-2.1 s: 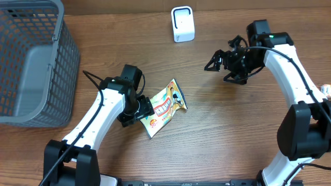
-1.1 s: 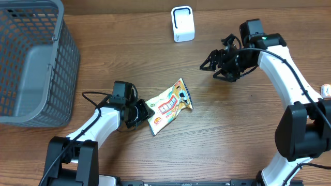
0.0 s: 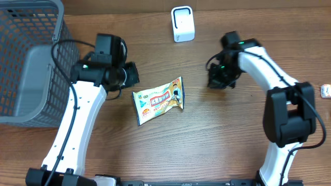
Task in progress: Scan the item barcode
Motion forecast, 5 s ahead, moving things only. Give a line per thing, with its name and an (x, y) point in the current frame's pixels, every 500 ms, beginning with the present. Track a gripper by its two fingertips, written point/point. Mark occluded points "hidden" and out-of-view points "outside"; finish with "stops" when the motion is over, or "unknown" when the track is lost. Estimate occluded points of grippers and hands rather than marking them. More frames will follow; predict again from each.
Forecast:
yellow printed wipes packet: (159, 101) (159, 101) (160, 101) (171, 99) (170, 102) (172, 104) (147, 74) (136, 63) (152, 80) (167, 82) (180, 86)
robot's left gripper: (132, 77)/(132, 77) (123, 108)/(146, 98) (131, 114)/(150, 104) (151, 102)/(162, 93) (157, 104)/(166, 96) (163, 106)/(163, 106) (127, 65)/(127, 65) (113, 57)/(113, 57) (146, 78)/(147, 78) (169, 68)/(196, 68) (143, 57)/(146, 56)
robot's right gripper: (209, 86)/(210, 87) (202, 83)/(207, 85) (192, 85)/(194, 86) (187, 90)/(187, 90) (184, 94)/(184, 94) (183, 96)/(183, 96) (216, 65)/(216, 65) (232, 60)/(232, 60) (232, 62)/(235, 62) (236, 53)/(256, 60) (223, 54)/(232, 57)

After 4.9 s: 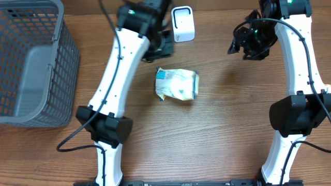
yellow printed wipes packet: (177, 84) (188, 89) (188, 91) (192, 96) (190, 98) (187, 100) (192, 103) (202, 104) (206, 105) (207, 106) (213, 105)
robot's left gripper: (156, 57)/(162, 55) (133, 65)/(133, 65) (144, 79)/(144, 79) (174, 82)/(174, 82) (171, 94)/(171, 94) (155, 89)/(155, 89) (171, 105)/(171, 105) (154, 111)/(154, 111) (158, 88)/(158, 88) (194, 103)/(194, 103) (167, 103)/(167, 103)
robot's right gripper: (228, 53)/(240, 58) (201, 65)/(206, 66) (188, 91)/(188, 91) (195, 91)/(196, 91) (200, 91)/(201, 92) (194, 99)/(195, 99) (204, 99)/(205, 99) (206, 111)/(206, 111) (217, 91)/(225, 91) (219, 97)/(219, 97) (226, 104)/(226, 104)

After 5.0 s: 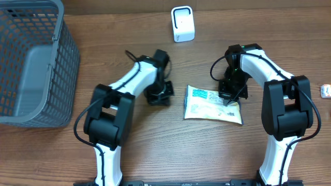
yellow printed wipes packet: (213, 105) (219, 105) (219, 105) (221, 105) (223, 105) (203, 103) (167, 84) (228, 94) (187, 74) (170, 72) (174, 80)
robot's left gripper: (167, 103)/(167, 103) (149, 87)/(161, 83) (120, 90)/(140, 77) (116, 91)/(135, 78) (115, 92)/(135, 78) (115, 92)/(135, 78) (114, 92)/(134, 79) (113, 92)/(133, 79) (130, 85)/(147, 74) stops
robot's right gripper: (226, 104)/(226, 104) (228, 86)/(235, 87) (193, 97)/(213, 93) (189, 108)/(210, 101) (205, 103)/(209, 102) (185, 91)/(185, 91) (171, 73)/(171, 73) (212, 84)/(212, 84) (188, 68)/(188, 68) (172, 68)/(172, 68) (178, 75)/(178, 75)

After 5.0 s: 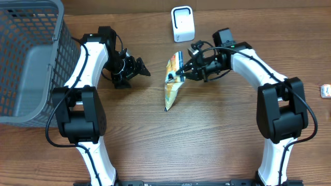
yellow printed wipes packet: (174, 80) (194, 91) (199, 93) (199, 93) (199, 93) (199, 93) (196, 86) (190, 70) (186, 25) (198, 13) (206, 14)
robot's right gripper: (178, 75)/(178, 75) (217, 88)/(223, 91) (216, 76)/(240, 79) (199, 93)/(215, 78) (195, 95)/(206, 76) (198, 105)/(206, 85) (198, 98)/(203, 88) (192, 72)/(192, 72) (187, 31)/(188, 31) (196, 21)/(196, 21) (187, 29)/(187, 29)

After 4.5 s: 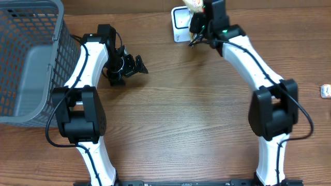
yellow printed wipes packet: (198, 13) (206, 14) (214, 14) (267, 24) (309, 59) (326, 71) (327, 69) hidden hidden hidden hidden
robot's right gripper: (196, 21)/(196, 21) (187, 29)/(187, 29) (194, 22)/(195, 22) (299, 29)/(299, 30) outside outside outside (296, 68)/(317, 97) (241, 90)/(268, 109) (241, 91)/(268, 109) (245, 94)/(274, 109)

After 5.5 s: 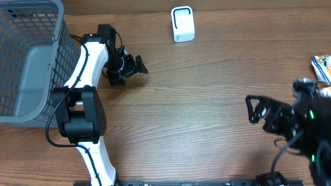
robot's left gripper: (126, 82)/(145, 72) (126, 82)/(145, 72) (126, 82)/(145, 72) (126, 82)/(145, 72) (126, 82)/(145, 72) (126, 82)/(145, 72) (126, 82)/(145, 72) (125, 71)/(145, 62) (121, 79)/(146, 83) (112, 105)/(139, 115) (111, 106)/(138, 114)
robot's right gripper: (248, 98)/(274, 105) (250, 110)/(277, 108) (246, 106)/(271, 103) (247, 102)/(272, 99) (244, 105)/(270, 103) stops

